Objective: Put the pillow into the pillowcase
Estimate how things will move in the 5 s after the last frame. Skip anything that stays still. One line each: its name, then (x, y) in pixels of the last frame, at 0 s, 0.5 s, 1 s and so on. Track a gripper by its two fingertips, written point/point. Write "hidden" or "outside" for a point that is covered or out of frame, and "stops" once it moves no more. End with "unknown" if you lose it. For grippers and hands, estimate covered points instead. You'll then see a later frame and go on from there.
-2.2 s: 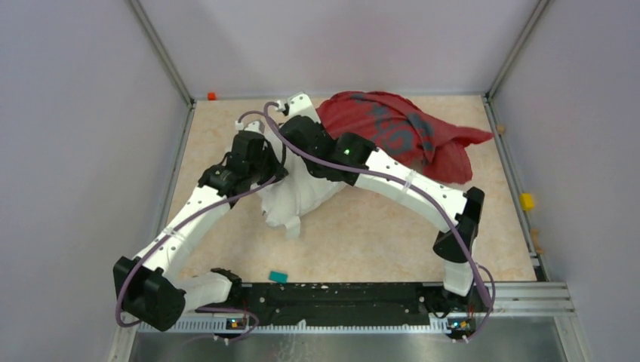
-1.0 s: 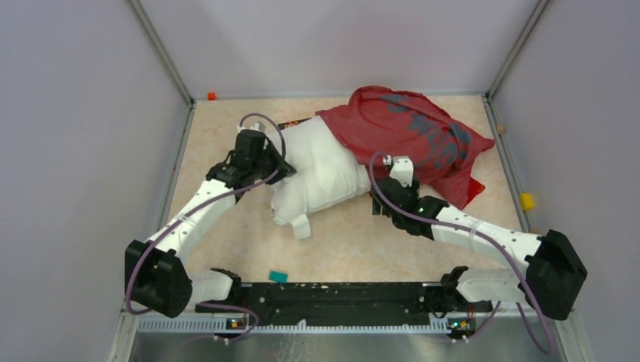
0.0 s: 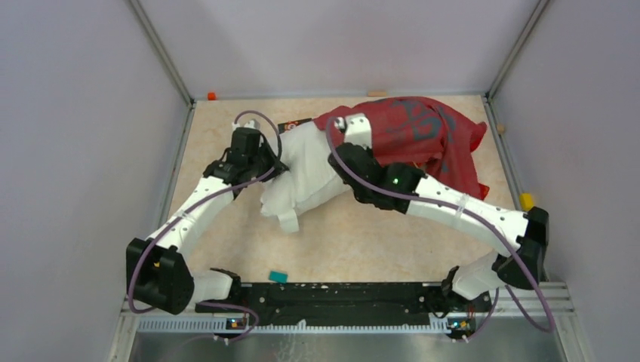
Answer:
white pillow: (334, 160) (342, 170) (349, 176) (344, 177) (340, 176) (336, 171) (333, 165) (326, 169) (325, 167) (330, 165) (332, 165)
red patterned pillowcase: (412, 141) (409, 127) (397, 118) (387, 120) (382, 121) (383, 119) (385, 117) (384, 121) stops
robot's left gripper: (286, 168)/(287, 168) (295, 168)/(315, 163) (279, 152)/(308, 151) (298, 181)/(298, 181) (287, 169)/(287, 169) (279, 156)/(279, 156) (278, 156)/(278, 156) (276, 156)/(276, 156) (259, 139)/(282, 129) (251, 176)/(275, 166) (273, 187)/(285, 180)
robot's right gripper: (351, 160)/(351, 160) (344, 121)/(344, 120) (325, 128)/(326, 128) (313, 126)/(313, 126) (305, 144)/(324, 138) (349, 131)/(370, 122) (367, 112)/(368, 112) (314, 153)/(314, 153) (334, 146)/(334, 146) (330, 143)/(338, 140) (327, 130)/(338, 125)

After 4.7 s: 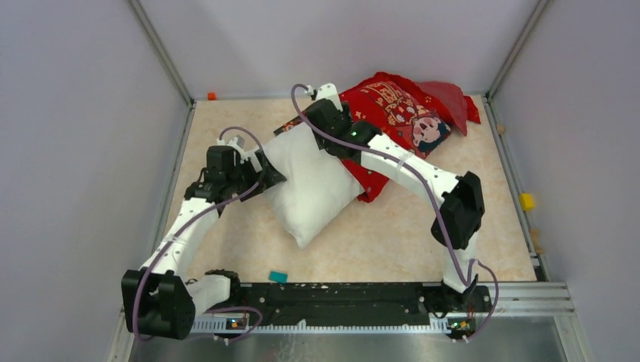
white pillow: (332, 165) (332, 164) (338, 156) (334, 153) (333, 152) (334, 153) (337, 154) (356, 159) (347, 182) (346, 183) (335, 174)
red patterned pillowcase: (388, 123) (387, 122) (372, 108) (374, 109) (373, 110) (376, 113) (386, 123) (426, 133) (414, 135) (402, 135) (391, 125)
robot's left gripper: (263, 188)/(285, 177) (281, 182)/(283, 181) (292, 177)/(292, 177) (285, 172)/(285, 172) (283, 171)/(283, 171) (281, 170)/(281, 170) (286, 167)/(286, 167) (301, 164)/(319, 161) (280, 156)/(308, 156) (292, 173)/(297, 172) (279, 159)/(280, 158)
robot's right gripper: (327, 134)/(344, 129) (332, 124)/(332, 124) (304, 151)/(304, 151) (334, 155)/(358, 147) (362, 188)/(384, 181) (372, 173)/(373, 173) (321, 166)/(322, 166) (332, 106)/(332, 106) (319, 139)/(319, 139) (306, 122)/(312, 121) (318, 131)/(341, 120)

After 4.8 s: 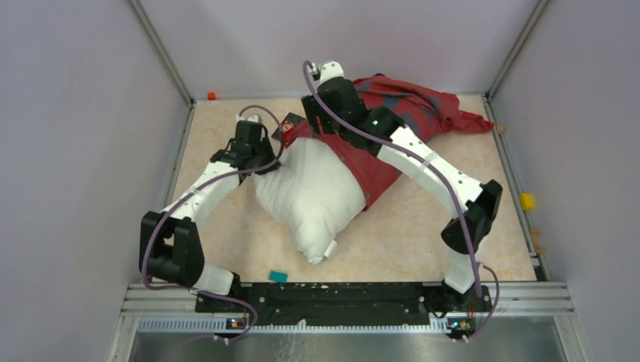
white pillow: (335, 175) (334, 172) (334, 172) (328, 168) (329, 164) (333, 163) (335, 161) (337, 157) (337, 156) (340, 149) (345, 141)
red patterned pillowcase: (391, 126) (391, 123) (391, 123) (384, 129) (391, 126) (392, 125) (389, 125) (388, 123) (388, 123) (398, 127) (407, 132)
robot's left gripper: (279, 165)/(280, 164) (278, 155)/(280, 155) (278, 156)/(279, 155) (275, 156)/(276, 155) (257, 143)/(281, 133) (266, 190)/(288, 179) (290, 184)/(291, 184) (289, 179)/(289, 179) (287, 178)/(287, 178) (297, 163)/(297, 162) (292, 141)/(293, 141)
robot's right gripper: (313, 122)/(337, 113) (319, 140)/(340, 127) (335, 128)/(335, 128) (307, 183)/(307, 183) (311, 148)/(311, 148) (299, 133)/(299, 133) (333, 162)/(355, 155) (345, 197)/(369, 191) (363, 190)/(364, 190) (303, 166)/(303, 166) (303, 144)/(303, 144)

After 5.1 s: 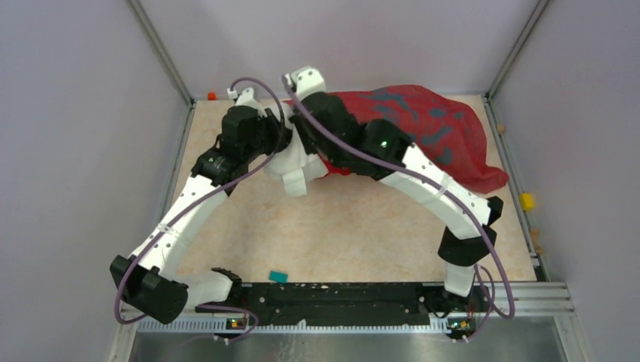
white pillow: (346, 137) (359, 143) (375, 163) (350, 167) (337, 161) (334, 156) (337, 158) (339, 156) (341, 146) stops
red patterned pillowcase: (406, 132) (410, 131) (404, 106) (373, 109) (368, 112) (366, 109) (366, 109) (366, 109) (363, 113) (358, 112) (357, 111)
robot's left gripper: (291, 134)/(295, 133) (300, 136)/(308, 136) (310, 157)/(338, 159) (293, 192)/(319, 190) (275, 179)/(294, 172) (266, 158)/(289, 150) (265, 184)/(288, 175) (300, 186)/(302, 185) (298, 170)/(298, 170) (289, 169)/(289, 169) (287, 168)/(287, 168)
robot's right gripper: (303, 129)/(303, 129) (320, 102)/(320, 102) (305, 126)/(305, 126) (292, 133)/(302, 130) (306, 127)/(328, 114) (317, 139)/(335, 126) (322, 129)/(333, 122) (312, 132)/(312, 132) (300, 153)/(315, 146) (342, 185)/(366, 174) (351, 184)/(362, 179)

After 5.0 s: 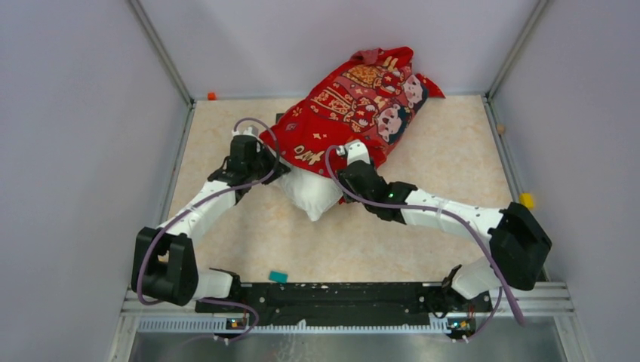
white pillow: (338, 144) (336, 139) (340, 137) (333, 121) (330, 124) (326, 123) (326, 121) (326, 120) (331, 117) (334, 115) (329, 93)
red patterned pillowcase: (356, 111) (368, 106) (373, 111) (380, 108) (373, 106) (370, 105) (371, 103) (372, 103) (382, 101) (389, 100) (383, 99)
robot's left gripper: (287, 168)/(287, 168) (288, 165)/(288, 165) (287, 153)/(287, 153) (275, 111)/(295, 103) (257, 135)/(275, 127) (289, 208)/(295, 199) (305, 189)/(306, 177) (306, 181)/(305, 167) (311, 164)/(311, 156) (320, 160)/(320, 159) (301, 129)/(301, 129)
robot's right gripper: (349, 185)/(363, 179) (306, 158)/(306, 158) (308, 147)/(308, 147) (319, 79)/(319, 79) (326, 71)/(326, 71) (332, 62)/(332, 62) (337, 62)/(337, 62) (331, 70)/(331, 70) (326, 76)/(326, 76) (329, 77)/(329, 77) (348, 63)/(348, 63)

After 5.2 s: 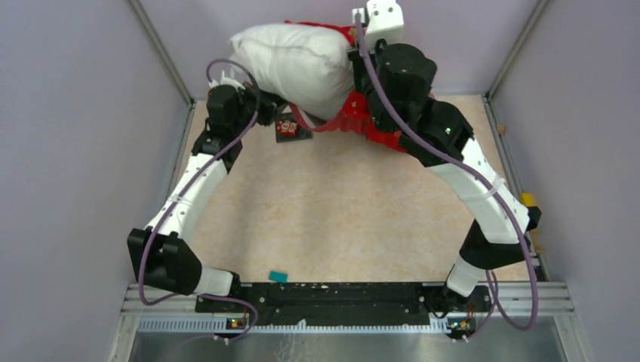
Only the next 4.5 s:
white pillow: (327, 82) (334, 80) (331, 84) (342, 77) (347, 82) (349, 91) (350, 101) (346, 107) (338, 111) (336, 93)
red patterned pillowcase: (380, 98) (332, 135) (325, 147) (337, 135) (346, 140) (352, 152) (359, 164) (360, 168) (357, 166) (345, 151)
robot's left gripper: (291, 96)/(291, 96) (279, 20)/(279, 20) (283, 15)/(283, 15) outside (293, 67)/(293, 67) (268, 65)/(268, 65) (264, 65)/(264, 65) (262, 65)/(262, 65) (262, 60)/(262, 60) (248, 1)/(248, 1)
robot's right gripper: (362, 51)/(362, 51) (401, 24)/(401, 24) (403, 25)/(403, 25) (406, 1)/(406, 1) (370, 64)/(374, 62) (408, 51)/(442, 49) (426, 31)/(459, 36) (387, 98)/(407, 101) (392, 70)/(392, 70) (396, 17)/(396, 17)

